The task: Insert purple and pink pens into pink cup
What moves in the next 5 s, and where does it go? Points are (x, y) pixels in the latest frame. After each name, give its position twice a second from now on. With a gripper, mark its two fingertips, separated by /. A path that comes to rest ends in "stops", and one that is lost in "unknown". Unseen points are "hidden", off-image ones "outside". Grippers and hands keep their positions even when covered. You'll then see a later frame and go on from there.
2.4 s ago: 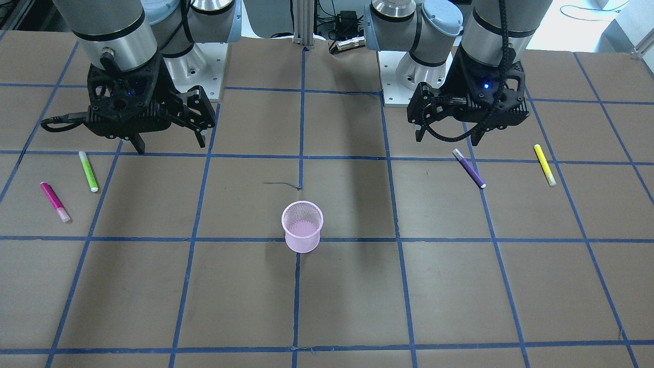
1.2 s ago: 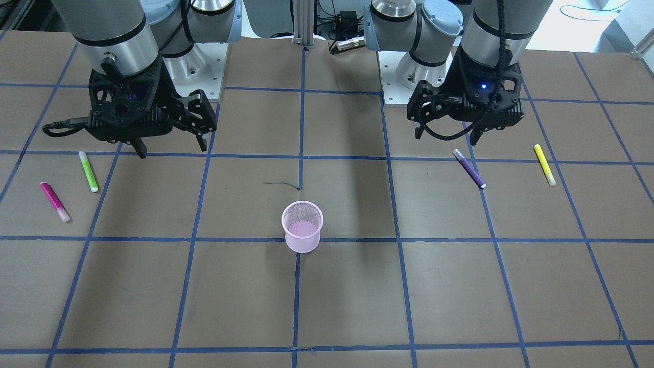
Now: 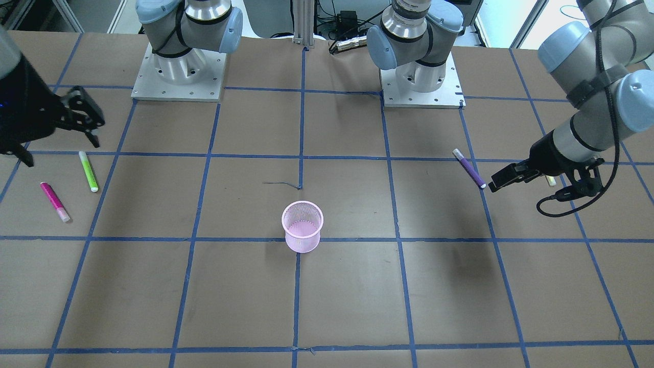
pink pen: (55, 201) (55, 201) (55, 201) (55, 201) (55, 201) (55, 202) (54, 202) (51, 202) (42, 201) (41, 204) (50, 212)
purple pen: (469, 169) (469, 169) (469, 169) (469, 169) (469, 169) (468, 169) (467, 169) (470, 171) (479, 177) (483, 182) (478, 185)
robot's left gripper: (521, 180)/(491, 188) (503, 170)/(478, 184) (499, 166)/(475, 181) (494, 167)/(471, 181) (489, 170)/(468, 182) (485, 173)/(468, 182) (480, 176)/(470, 182) (479, 179)/(475, 181) (489, 187)/(485, 190) (499, 193)/(495, 195) (492, 198)/(486, 200)
robot's right gripper: (95, 145)/(34, 162) outside outside (29, 170)/outside (44, 177)/(13, 200) (50, 183)/(24, 202) (51, 189)/(35, 200) (48, 192)/(42, 197) (40, 190)/(33, 194) (35, 190)/(27, 195) (44, 199)/(35, 204)

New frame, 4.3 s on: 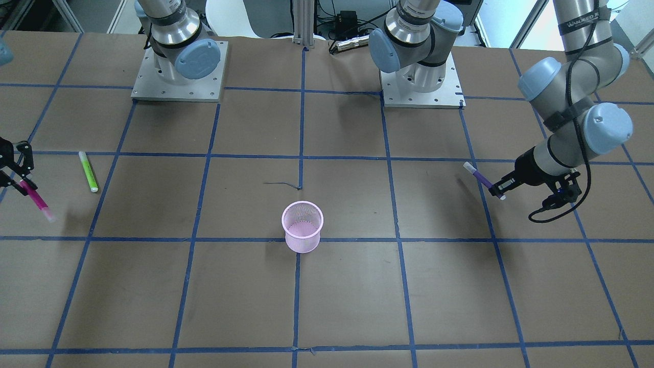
pink pen: (37, 200) (46, 209) (59, 216) (127, 210) (196, 204) (251, 197) (298, 191) (300, 206) (298, 224) stops
purple pen: (484, 181) (480, 184) (476, 187) (478, 186) (480, 185) (480, 184) (479, 185) (476, 186) (473, 186) (435, 193) (397, 199)
robot's left gripper: (495, 190)/(490, 192) (497, 197)/(493, 199) (486, 197)/(480, 198) (489, 195)/(482, 196) (489, 196)/(482, 196) (489, 197)/(482, 197) (488, 197)/(481, 198) (483, 198)/(477, 199) (481, 198)/(474, 199) (451, 202)/(445, 202) (383, 210)/(375, 210)
robot's right gripper: (33, 189)/(26, 193) (38, 197)/(29, 201) (52, 196)/(42, 201) (80, 184)/(69, 188) (184, 180)/(175, 183) (262, 161)/(254, 164) (296, 164)/(289, 166) (296, 177)/(289, 179) (293, 178)/(261, 188) (232, 171)/(181, 185) (189, 166)/(136, 176)

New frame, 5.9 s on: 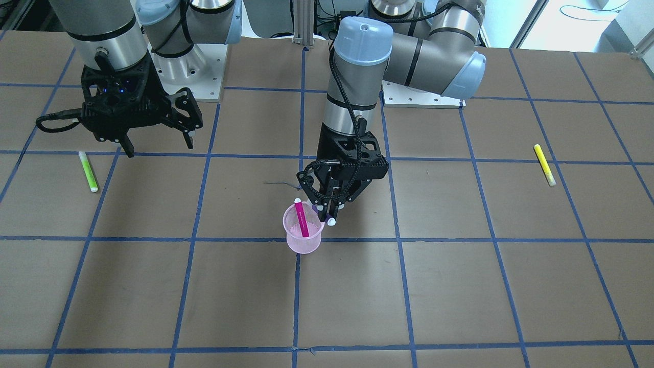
purple pen: (330, 208) (328, 211) (326, 215) (324, 219) (318, 221) (312, 224) stops
robot's left gripper: (330, 219)/(322, 220) (327, 228)/(320, 229) (330, 229)/(322, 230) (326, 229)/(318, 230) (328, 227)/(320, 228) (335, 225)/(319, 228) (354, 218)/(315, 224) (406, 204)/(360, 210) (460, 160)/(412, 164) (466, 151)/(416, 151) (464, 143)/(413, 142)
robot's right gripper: (189, 146)/(135, 154) (189, 146)/(135, 153) (189, 146)/(134, 153) (189, 145)/(135, 153) (188, 144)/(134, 151) (187, 141)/(133, 148) (187, 140)/(133, 147) (187, 140)/(133, 147) (188, 139)/(134, 146) (185, 128)/(131, 135) (186, 124)/(131, 129)

